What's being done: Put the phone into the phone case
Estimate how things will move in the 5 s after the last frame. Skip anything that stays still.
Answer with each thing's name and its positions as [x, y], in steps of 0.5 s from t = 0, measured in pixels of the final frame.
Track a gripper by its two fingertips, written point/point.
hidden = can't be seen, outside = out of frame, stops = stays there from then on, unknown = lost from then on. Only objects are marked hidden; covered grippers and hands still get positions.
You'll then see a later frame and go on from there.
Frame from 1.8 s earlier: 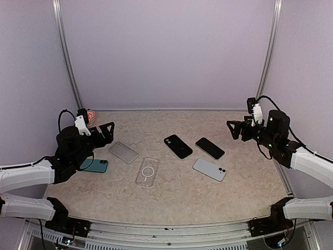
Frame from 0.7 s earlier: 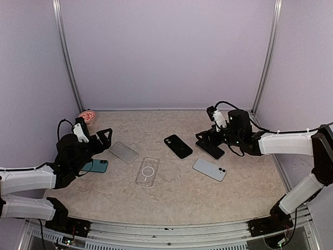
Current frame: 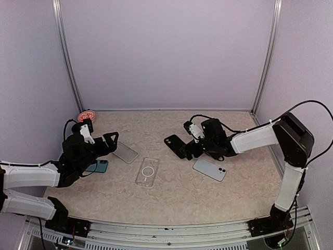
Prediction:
black phone case: [178, 146] [178, 146] [177, 146] [177, 145] [176, 144] [174, 144] [172, 149] [168, 154] [166, 159] [166, 163] [167, 165]
robot's left gripper: [102, 138]/[117, 133] [104, 141]/[119, 136] [105, 142]/[121, 138] [106, 142]/[122, 137] [109, 140]/[125, 136] [122, 138]/[139, 145] [136, 139]/[149, 158] [148, 139]/[156, 160] [153, 143]/[158, 162] [156, 152]/[158, 162] [157, 157]/[158, 162]
robot's right gripper: [180, 151]/[194, 141] [178, 155]/[191, 144] [177, 156]/[189, 146] [177, 156]/[187, 147] [177, 155]/[187, 147] [175, 152]/[185, 144] [178, 158]/[186, 149] [175, 165]/[182, 156] [174, 171]/[179, 161] [174, 174]/[179, 164] [173, 174]/[179, 162]

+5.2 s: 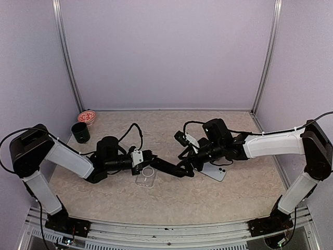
black phone case: [168, 167] [169, 171] [169, 172] [174, 170] [179, 175] stops
robot's left gripper: [157, 157]/[157, 161] [158, 157]/[159, 159] [165, 154]/[166, 155] [165, 157]/[166, 158] [169, 161]/[170, 163] [163, 155]/[175, 165] [156, 133]/[170, 144] [143, 118]/[161, 125] [138, 119]/[156, 124] [138, 120]/[155, 124] [143, 127]/[159, 131]
robot's right gripper: [172, 172]/[179, 158] [174, 171]/[182, 158] [176, 169]/[186, 154] [186, 155]/[200, 144] [201, 142]/[216, 135] [204, 144]/[217, 135] [206, 153]/[218, 144] [206, 154]/[217, 144] [205, 152]/[214, 144] stops

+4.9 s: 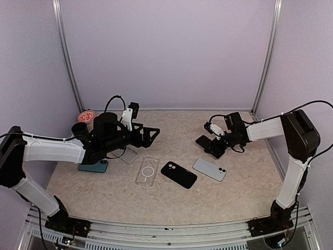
black phone: [210, 147] [198, 145] [190, 150] [186, 154] [184, 156] [185, 155] [184, 157] [180, 151] [178, 144] [178, 139] [180, 142]
robot's left gripper: [143, 126]/[159, 131] [150, 130]/[165, 132] [157, 141]/[168, 140] [168, 147]/[175, 146] [172, 150]/[176, 149] [174, 150]/[175, 150] [174, 151]/[175, 151] [169, 147]/[170, 147] [164, 139]/[164, 139] [163, 135]/[163, 135] [166, 139]/[166, 139]
robot's right gripper: [205, 150]/[213, 143] [194, 151]/[202, 141] [186, 160]/[193, 147] [182, 163]/[189, 149] [181, 164]/[188, 148] [181, 164]/[188, 148] [178, 162]/[188, 141] [176, 156]/[189, 139] [193, 145]/[204, 136] [192, 144]/[196, 141] [187, 142]/[189, 141]

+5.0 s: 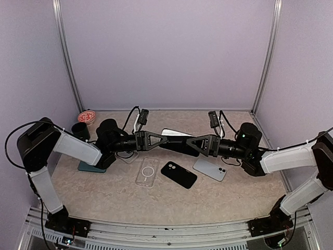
black phone: [180, 143] [181, 142] [181, 143] [181, 143] [185, 147] [189, 159] [188, 167] [187, 170] [185, 171] [183, 172] [182, 171]
robot's left gripper: [166, 139]/[166, 139] [166, 138]/[166, 138] [167, 139]/[167, 139] [167, 139]/[167, 138] [164, 141]/[165, 139] [161, 151]/[165, 149] [162, 155]/[170, 153] [165, 158]/[173, 156] [165, 161]/[173, 159] stops
robot's right gripper: [187, 142]/[188, 141] [185, 142]/[185, 142] [184, 143]/[184, 143] [184, 144]/[184, 144] [187, 146]/[188, 146] [192, 158]/[193, 159] [190, 171]/[191, 171] [189, 169]/[190, 170] [184, 171]/[185, 171] [183, 171]/[184, 172] [181, 170]/[182, 171]

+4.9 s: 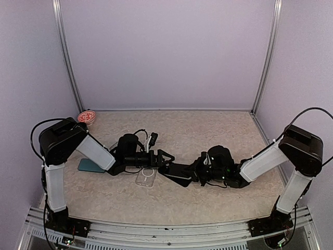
black phone case: [176, 174] [176, 174] [176, 174] [176, 174] [176, 174] [175, 174] [176, 171] [169, 168] [167, 170] stops
black phone: [182, 171] [182, 171] [181, 171] [179, 171] [177, 170] [175, 170] [176, 166] [169, 163] [167, 166] stops
robot's left gripper: [164, 161]/[174, 159] [163, 160]/[176, 159] [164, 160]/[178, 159] [165, 161]/[178, 160] [165, 161]/[178, 160] [165, 161]/[178, 160] [162, 155]/[175, 153] [156, 157]/[168, 154] [158, 161]/[167, 157] [159, 161]/[166, 157] [159, 161]/[164, 159]
robot's right gripper: [181, 170]/[182, 171] [182, 170]/[182, 171] [182, 170]/[182, 171] [180, 170]/[181, 171] [178, 169]/[179, 170] [177, 168]/[177, 169] [179, 165]/[179, 165] [172, 162]/[173, 162] [170, 165]/[170, 166] stops

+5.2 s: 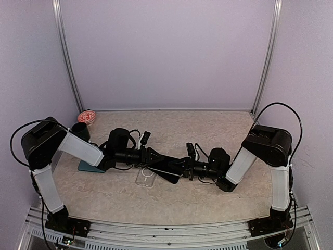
black phone case: [165, 170] [165, 170] [166, 170] [165, 170] [164, 169] [163, 165] [163, 161] [163, 155] [165, 155] [167, 158] [168, 159]
black phone: [166, 165] [166, 167] [167, 166] [166, 167] [165, 166] [163, 164] [163, 160] [163, 154] [165, 154] [167, 157] [168, 158]
robot's left gripper: [160, 161]/[164, 159] [161, 161]/[164, 159] [161, 161]/[164, 159] [161, 160]/[163, 159] [160, 160]/[161, 159] [159, 156]/[160, 155] [157, 152]/[158, 151] [157, 146]/[157, 145] [159, 144]/[159, 143] [162, 148]/[162, 148] [162, 149]/[162, 148]
robot's right gripper: [169, 165]/[169, 165] [168, 165]/[169, 169] [168, 165]/[170, 169] [169, 165]/[171, 169] [169, 166]/[173, 171] [172, 165]/[176, 170] [178, 157]/[184, 162] [185, 153]/[190, 156] [184, 164]/[184, 164] [186, 165]/[183, 163] [186, 167]/[184, 166]

